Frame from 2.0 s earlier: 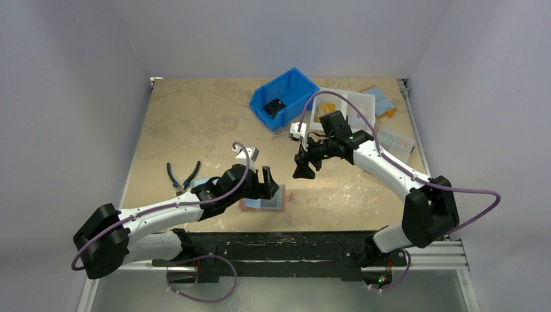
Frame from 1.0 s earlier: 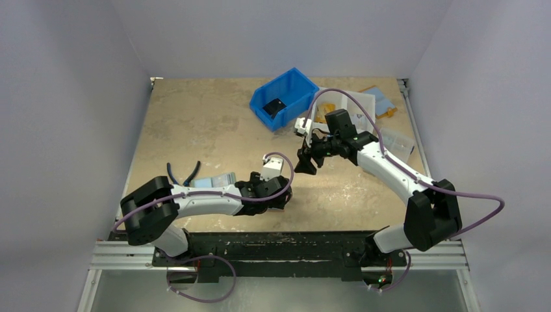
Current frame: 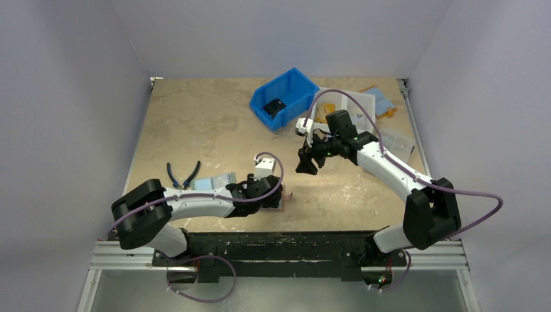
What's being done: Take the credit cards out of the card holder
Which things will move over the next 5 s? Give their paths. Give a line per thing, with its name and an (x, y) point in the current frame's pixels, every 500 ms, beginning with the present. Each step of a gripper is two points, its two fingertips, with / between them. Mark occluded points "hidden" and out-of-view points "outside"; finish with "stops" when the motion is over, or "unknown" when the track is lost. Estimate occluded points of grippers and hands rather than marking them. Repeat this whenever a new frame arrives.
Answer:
robot's left gripper: (262, 194)/(276, 196) (260, 195)/(270, 196) (261, 196)/(270, 196) (258, 196)/(265, 196) (251, 196)/(256, 196) (250, 198)/(251, 198) (259, 192)/(260, 192) (263, 196)/(263, 196) (262, 201)/(264, 200) (254, 201)/(260, 199) (255, 199)/(256, 199)
robot's right gripper: (296, 170)/(300, 157) (291, 178)/(293, 170) (278, 186)/(279, 183) (274, 185)/(275, 183) (274, 185)/(275, 183) (275, 186)/(275, 184) (275, 192)/(276, 189) (278, 184)/(279, 182) (277, 188)/(278, 186) (274, 194)/(275, 193) (275, 195)/(276, 194)

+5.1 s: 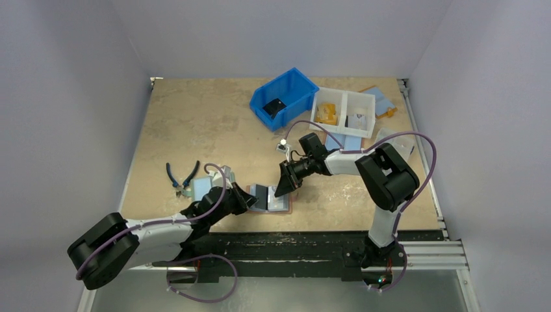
brown card holder with blue sleeves: (269, 199) (263, 189) (268, 190) (267, 186) (269, 184) (269, 182) (266, 183) (257, 191) (254, 201) stops
black credit card: (261, 197) (261, 189) (265, 189) (267, 186) (268, 184) (270, 183) (271, 183) (277, 176) (283, 160) hidden hidden
silver credit card: (277, 199) (274, 191) (276, 192) (276, 189) (277, 187) (278, 185) (275, 186) (265, 189) (260, 193) stops
robot's left gripper: (257, 198)/(258, 198) (256, 190)/(256, 190) (260, 190)/(261, 190) (263, 188)/(263, 188) (264, 187)/(264, 187) (263, 186)/(265, 185) (260, 186)/(260, 186) (250, 192)/(250, 191) (248, 196)/(249, 196) (253, 198)/(254, 198) (257, 197)/(257, 197)
robot's right gripper: (275, 195)/(276, 194) (275, 197)/(275, 195) (275, 194)/(275, 191) (275, 191)/(274, 189) (275, 190)/(274, 189) (276, 187)/(276, 187) (278, 188)/(278, 188) (283, 185)/(283, 185) (295, 146)/(295, 146) (290, 89)/(290, 88) (282, 106)/(287, 89)

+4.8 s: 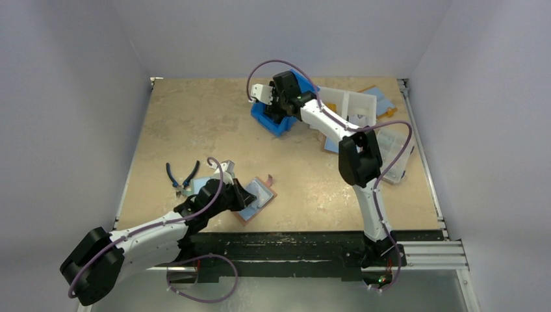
brown card holder with blue sleeves: (254, 201) (260, 205) (287, 189) (285, 188) (277, 188) stops
silver credit card: (260, 193) (269, 198) (293, 188) (292, 186) (284, 187) stops
robot's left gripper: (255, 197)/(255, 197) (264, 197)/(265, 197) (293, 181)/(293, 181) (271, 193)/(272, 193) (251, 188)/(260, 186) (247, 176)/(264, 175) (260, 187)/(274, 187) (266, 186)/(275, 185) (267, 188)/(274, 187) (272, 191)/(276, 190) (273, 190)/(273, 190)
robot's right gripper: (284, 107)/(287, 91) (292, 108)/(300, 88) (315, 170)/(322, 149) (313, 180)/(317, 162) (311, 186)/(313, 167) (300, 187)/(300, 182) (291, 182)/(291, 181) (288, 188)/(288, 187) stops

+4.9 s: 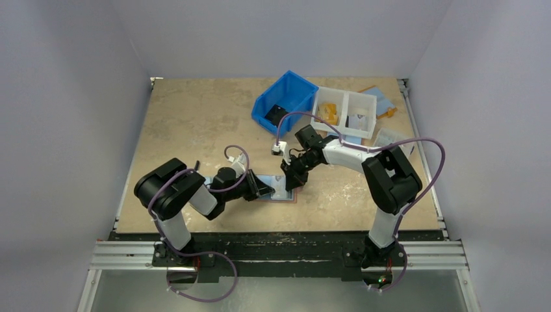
brown card holder with blue sleeves: (275, 189) (271, 189) (269, 189) (268, 189) (268, 189) (268, 189) (268, 190) (265, 191) stops
silver credit card: (281, 187) (277, 187) (275, 187) (274, 187) (274, 187) (274, 187) (273, 188) (270, 188) stops
robot's left gripper: (273, 190)/(274, 189) (268, 190)/(269, 190) (266, 190)/(266, 190) (266, 190)/(266, 190) (267, 191)/(267, 190) (267, 191)/(269, 190) (267, 191)/(268, 191) (263, 192)/(264, 192) (260, 192)/(261, 191) stops
robot's right gripper: (285, 190)/(285, 189) (282, 190)/(283, 188) (279, 192)/(281, 186) (281, 188)/(282, 185) (282, 186)/(282, 185) (280, 185)/(281, 185) (281, 185)/(281, 185) (279, 184)/(279, 183) stops

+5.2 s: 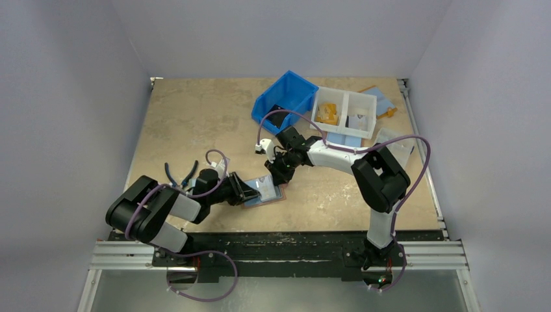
brown card holder with blue sleeves: (263, 191) (263, 191) (263, 191) (261, 191) (261, 190) (261, 191) (261, 192) (261, 192) (261, 193) (275, 190) (279, 188)
robot's right gripper: (276, 184)/(277, 183) (276, 184)/(277, 183) (276, 183)/(277, 182) (276, 183)/(276, 182) (276, 183)/(276, 182) (276, 183)/(276, 182) (276, 183)/(276, 182) (277, 182)/(277, 181) (276, 182)/(277, 181) (292, 181)/(293, 178) (306, 171)/(309, 164)

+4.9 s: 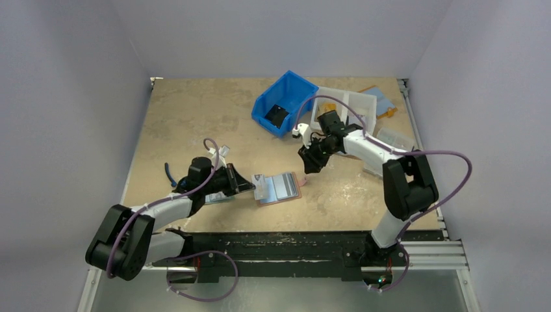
silver credit card: (259, 187) (277, 173) (295, 166) (300, 167) (302, 169) (327, 149) (349, 129) (357, 121) stops
robot's left gripper: (254, 186)/(254, 186) (269, 174)/(270, 174) (287, 166)/(288, 166) (293, 165)/(294, 166) (296, 165)/(296, 166) (284, 147)/(295, 158) (254, 141)/(269, 150) (239, 134)/(258, 144) stops
robot's right gripper: (305, 172)/(309, 165) (306, 169)/(309, 151) (308, 168)/(307, 143) (307, 173)/(305, 151) (306, 170)/(305, 161) (314, 158)/(314, 157) (370, 115)/(370, 115) (367, 108)/(367, 108) (362, 114)/(363, 113) (359, 117)/(362, 114) (368, 96)/(380, 89)

